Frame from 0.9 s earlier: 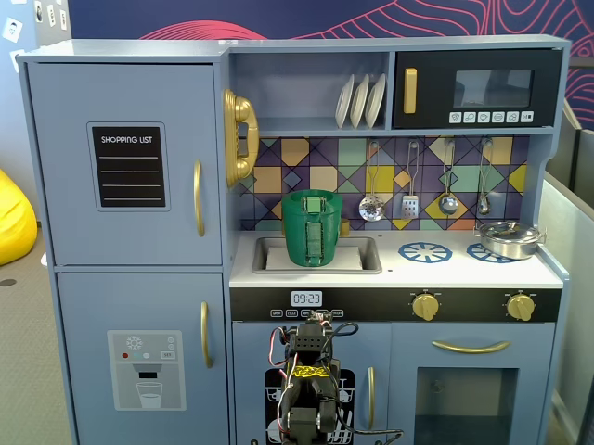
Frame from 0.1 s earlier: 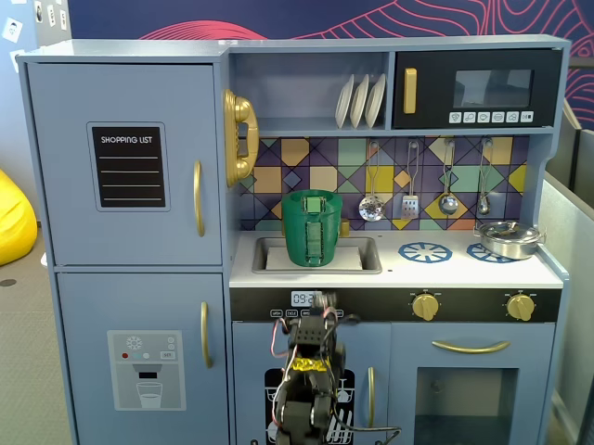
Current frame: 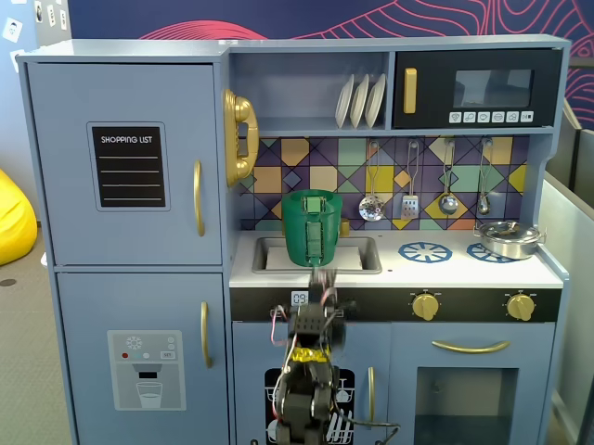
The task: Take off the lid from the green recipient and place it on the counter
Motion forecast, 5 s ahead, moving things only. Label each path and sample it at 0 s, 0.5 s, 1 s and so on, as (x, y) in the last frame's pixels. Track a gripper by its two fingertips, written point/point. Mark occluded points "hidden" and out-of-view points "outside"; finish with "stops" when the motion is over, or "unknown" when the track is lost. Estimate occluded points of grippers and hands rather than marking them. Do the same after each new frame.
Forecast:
green round lid: (313, 201) (313, 201) (313, 201) (313, 201) (313, 201) (312, 201) (356, 210) (401, 218) (422, 233) (422, 257) (420, 258)
black robot gripper: (315, 297)/(323, 297) (306, 215)/(328, 215) (303, 200)/(331, 199) (305, 203)/(330, 201) (307, 204)/(324, 203) (304, 203)/(321, 202) (343, 210)/(359, 210) (382, 217)/(398, 218) (402, 231)/(418, 233) (404, 256)/(420, 259) (400, 257)/(422, 260)

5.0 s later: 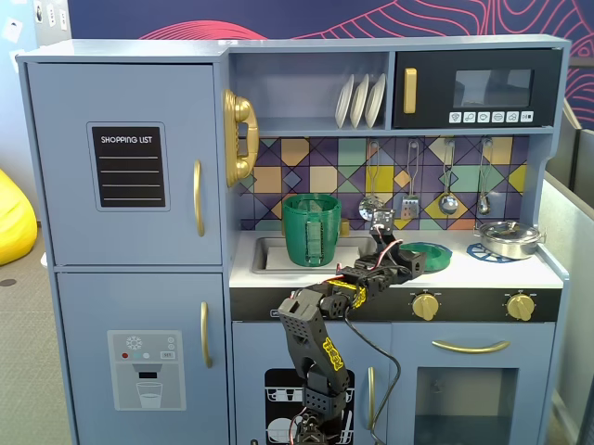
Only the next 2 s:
black robot gripper: (400, 257)/(422, 260) (360, 280)/(377, 282) (320, 304)/(332, 304) (306, 325)/(315, 325) (309, 345)/(316, 345)

